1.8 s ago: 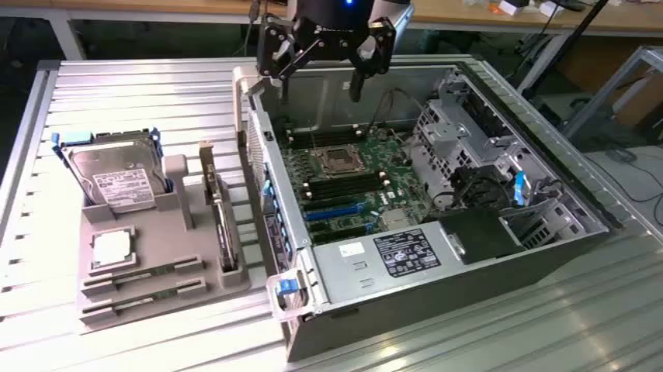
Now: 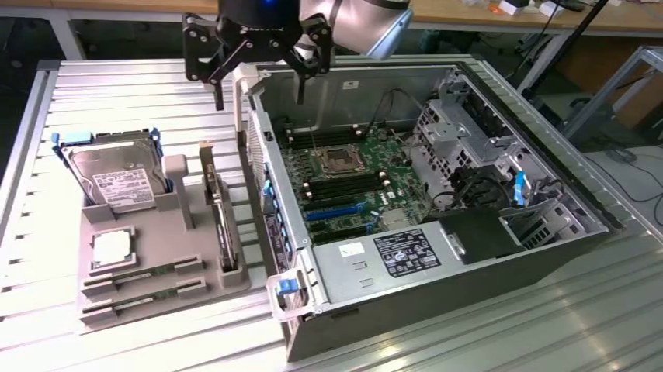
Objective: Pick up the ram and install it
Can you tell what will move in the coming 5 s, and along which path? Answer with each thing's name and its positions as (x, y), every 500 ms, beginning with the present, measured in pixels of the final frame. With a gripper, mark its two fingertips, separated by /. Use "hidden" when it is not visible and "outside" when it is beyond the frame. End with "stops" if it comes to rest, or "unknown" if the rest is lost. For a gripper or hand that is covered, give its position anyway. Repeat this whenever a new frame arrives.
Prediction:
gripper: (294, 98)/(224, 104) (274, 99)/(201, 106) (250, 100)/(174, 108) (223, 103)/(145, 112) (200, 106)/(118, 116) (191, 107)/(108, 118) (191, 107)/(108, 118) (191, 107)/(108, 118) (180, 114)/(125, 121) (169, 118)/(138, 122) (167, 121)/(137, 130)

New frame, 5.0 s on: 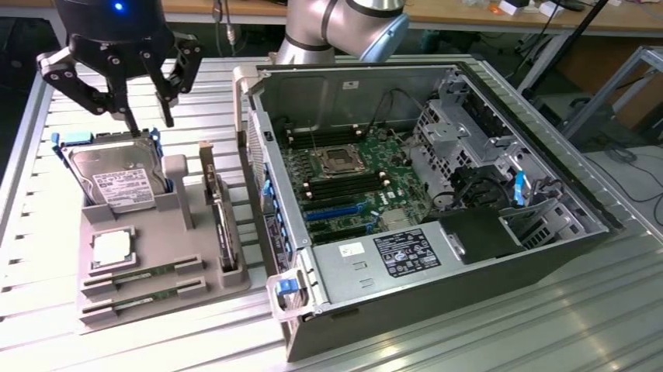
gripper: (167, 121)/(137, 130) (166, 127)/(138, 137) (170, 159)/(141, 171) (168, 176)/(142, 190) (167, 182)/(145, 199) (164, 189)/(146, 208) (162, 195)/(148, 215) (161, 206)/(149, 228) (160, 219)/(150, 242) (158, 224)/(154, 248) (157, 227)/(156, 251)

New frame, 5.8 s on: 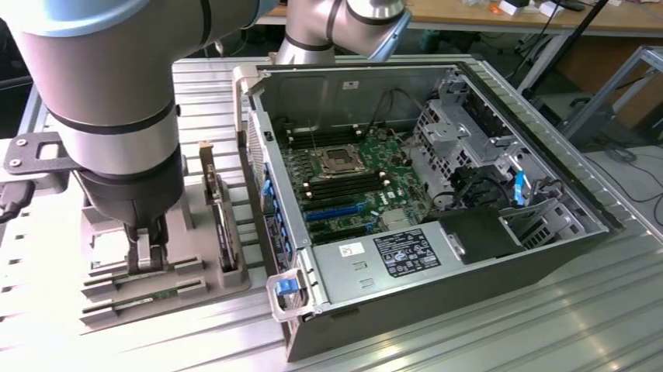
green RAM stick: (144, 299) (144, 299) (144, 299) (144, 299) (144, 299) (144, 299) (144, 299) (144, 299) (144, 299) (143, 297) (133, 285)
gripper: (157, 244)/(158, 269) (159, 255)/(160, 280) (152, 265)/(153, 289) (155, 275)/(156, 300) (158, 281)/(158, 306) (159, 284)/(160, 308) (160, 283)/(160, 306) (160, 286)/(160, 303) (160, 291)/(160, 297) (159, 291)/(159, 295) (151, 280)/(151, 283)

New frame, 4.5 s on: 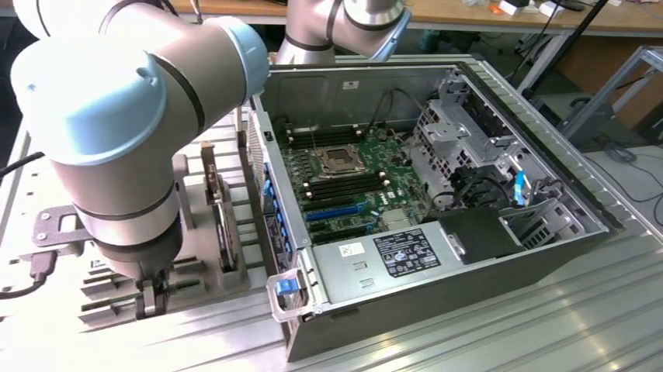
green RAM stick: (143, 297) (133, 285) (124, 273) (116, 259) (108, 246) (100, 232) (91, 218) (84, 207) (93, 200) (123, 195) (167, 188)
gripper: (159, 291)/(159, 295) (151, 280)/(151, 283) (144, 269)/(144, 272) (139, 259)/(139, 263) (134, 249)/(134, 252) (127, 233)/(127, 237) (118, 215)/(118, 219) (108, 196)/(108, 200) (115, 194)/(115, 198) (151, 189)/(151, 193) (201, 182)/(202, 185)

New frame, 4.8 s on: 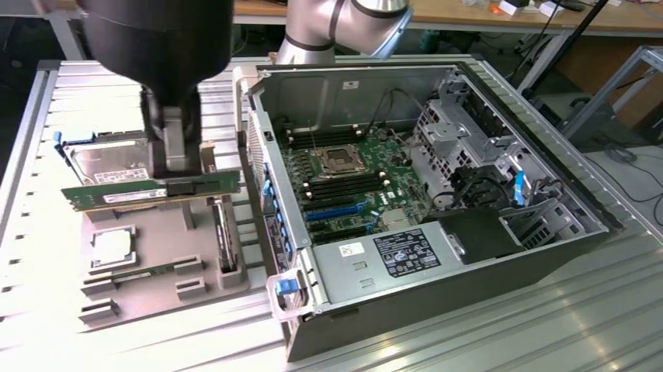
green RAM stick: (153, 190) (187, 185) (238, 173) (293, 157) (320, 142) (347, 128) (373, 113) (386, 100) (382, 96) (380, 104) (378, 110)
gripper: (187, 184)/(187, 188) (218, 179)/(218, 182) (268, 170)/(269, 173) (317, 151)/(318, 154) (354, 135)/(356, 138) (389, 122)/(390, 124) (407, 107)/(409, 109) (395, 93)/(396, 95) (394, 93)/(396, 95) (391, 102)/(392, 104) (386, 114)/(387, 116)

